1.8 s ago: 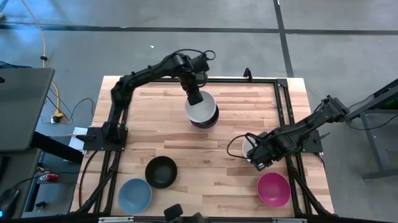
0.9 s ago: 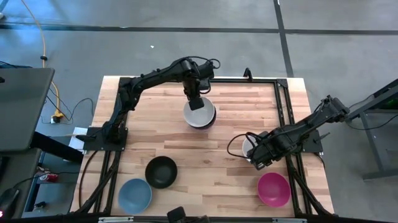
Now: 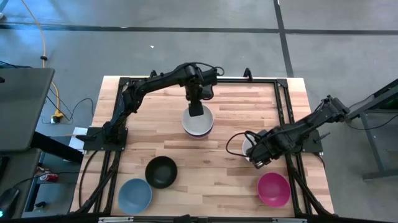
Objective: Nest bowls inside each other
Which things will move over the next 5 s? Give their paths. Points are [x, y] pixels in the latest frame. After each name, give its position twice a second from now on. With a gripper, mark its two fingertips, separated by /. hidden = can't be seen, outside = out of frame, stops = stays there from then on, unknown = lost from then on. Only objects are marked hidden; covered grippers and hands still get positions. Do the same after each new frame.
white bowl: [257, 150] [257, 150] [257, 150] [257, 150] [256, 150] [254, 152] [251, 152] [249, 142] [230, 127] [211, 111] [198, 115]
robot's left gripper: [195, 104]/[196, 109] [193, 90]/[194, 98] [183, 74]/[186, 82] [186, 73]/[188, 82] [186, 74]/[188, 82] [185, 74]/[187, 83] [181, 72]/[184, 81] [165, 59]/[169, 68] [158, 69]/[161, 78] [157, 93]/[158, 101] [151, 115]/[152, 122]
robot's right gripper: [267, 159]/[274, 155] [270, 156]/[276, 154] [269, 152]/[275, 151] [269, 152]/[275, 152] [270, 154]/[274, 154] [268, 155]/[268, 155] [265, 153]/[265, 153] [270, 143]/[270, 143] [257, 121]/[257, 121] [226, 106]/[226, 106] [212, 109]/[212, 109]

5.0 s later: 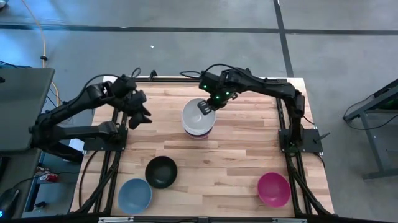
light gray bowl: [198, 120] [198, 120] [199, 120] [206, 121] [206, 124] [205, 126] [206, 126] [204, 130] stops
white bowl: [198, 115] [196, 120] [200, 117] [206, 119] [206, 123] [205, 125] [206, 126] [204, 128] stops
black bowl: [161, 172] [161, 172] [161, 172] [161, 172] [161, 172] [161, 172] [161, 172] [161, 172] [160, 171] [170, 154] [170, 139]
black bowl: [198, 121] [198, 122] [199, 121] [206, 123] [206, 125] [205, 127] [206, 128] [204, 131] stops
purple bowl: [198, 124] [198, 124] [199, 123] [206, 125] [206, 127] [205, 128] [206, 129] [204, 133] stops
robot's left gripper: [151, 115]/[152, 122] [150, 137]/[148, 143] [149, 143]/[148, 151] [159, 157]/[158, 165] [159, 159]/[159, 167] [160, 157]/[162, 164] [155, 154]/[157, 161] [156, 156]/[158, 163] [157, 159]/[157, 159] [167, 142]/[167, 142] [165, 123]/[165, 123]
robot's right gripper: [212, 109]/[212, 109] [208, 113]/[208, 113] [213, 109]/[213, 109] [219, 110]/[219, 110] [218, 116]/[218, 116] [216, 114]/[217, 112] [213, 119]/[216, 115] [212, 119]/[216, 115] [219, 116]/[223, 112] [224, 111]/[227, 108] [217, 117]/[217, 117]

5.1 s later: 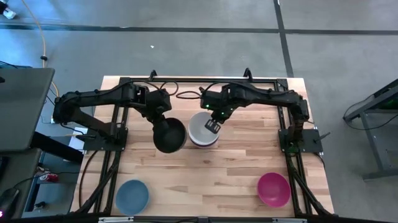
black bowl: [170, 136] [169, 136] [167, 131] [186, 125] [198, 125] [201, 127] stops
robot's left gripper: [165, 123]/[165, 123] [164, 123]/[164, 123] [163, 119]/[163, 119] [182, 110]/[182, 110] [194, 113]/[194, 113] [197, 115]/[197, 115] [196, 116]/[196, 116] [192, 114]/[192, 114] [191, 116]/[191, 116] [193, 116]/[195, 119] [193, 106]/[196, 110]
robot's right gripper: [216, 119]/[216, 119] [217, 116]/[217, 116] [216, 117]/[217, 117] [223, 106]/[227, 101] [233, 116]/[235, 109] [249, 127]/[249, 118] [257, 141]/[256, 132] [260, 144]/[258, 135] stops

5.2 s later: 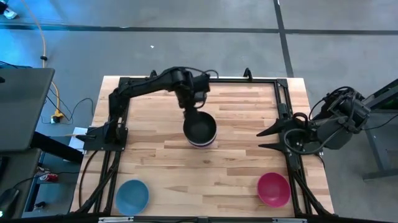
blue bowl: [132, 197] [132, 197] [132, 197] [132, 197] [132, 197] [135, 197] [141, 195] [157, 182] [164, 170] [174, 154] [191, 132]
robot's left gripper: [190, 110]/[192, 115] [169, 135]/[168, 140] [150, 158]/[148, 164] [143, 176]/[141, 182] [143, 179]/[141, 184] [141, 181]/[139, 186] [145, 179]/[145, 179] [159, 164]/[159, 164] [160, 158]/[160, 158] [166, 135]/[166, 135] [182, 112]/[182, 112]
robot's right gripper: [258, 146]/[256, 137] [259, 145]/[258, 136] [265, 146]/[265, 138] [267, 147]/[266, 139] [267, 148]/[266, 140] [267, 149]/[266, 141] [266, 148]/[266, 140] [265, 152]/[264, 144] stops

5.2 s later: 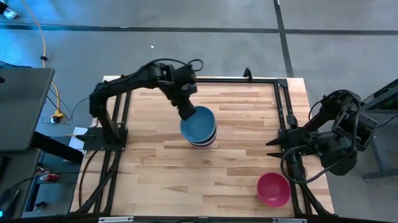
robot's left gripper: [189, 111]/[189, 111] [193, 110]/[193, 110] [193, 110]/[193, 110] [194, 112]/[194, 112] [195, 114]/[195, 115] [194, 112]/[196, 116] [181, 95]/[182, 101] [155, 80]/[155, 87] [156, 85]/[156, 91] stops
robot's right gripper: [267, 154]/[266, 146] [267, 153]/[266, 146] [267, 153]/[266, 146] [267, 153]/[266, 146] [267, 153]/[266, 146] [267, 153]/[266, 146] [270, 165]/[272, 160] [279, 180]/[282, 177] [286, 181]/[290, 178] stops

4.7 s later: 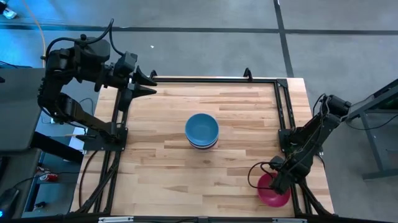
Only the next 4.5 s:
pink bowl: [274, 190] [273, 190] [271, 191] [270, 192] [269, 193] [269, 193] [264, 195] [250, 187] [234, 171] [229, 161]
robot's left gripper: [157, 85]/[157, 92] [157, 86]/[157, 92] [157, 88]/[156, 94] [157, 88]/[156, 94] [157, 88]/[156, 94] [157, 88]/[156, 94] [157, 88]/[156, 94] [146, 88]/[145, 96] [114, 73]/[113, 82] [120, 78]/[120, 85]
robot's right gripper: [286, 183]/[289, 179] [286, 181]/[287, 180] [283, 183]/[285, 182] [281, 186]/[282, 185] [280, 187]/[283, 185] [281, 186]/[284, 184] [280, 186]/[280, 186] [265, 185]/[265, 185] [248, 163]/[248, 163] [243, 154]/[243, 154]

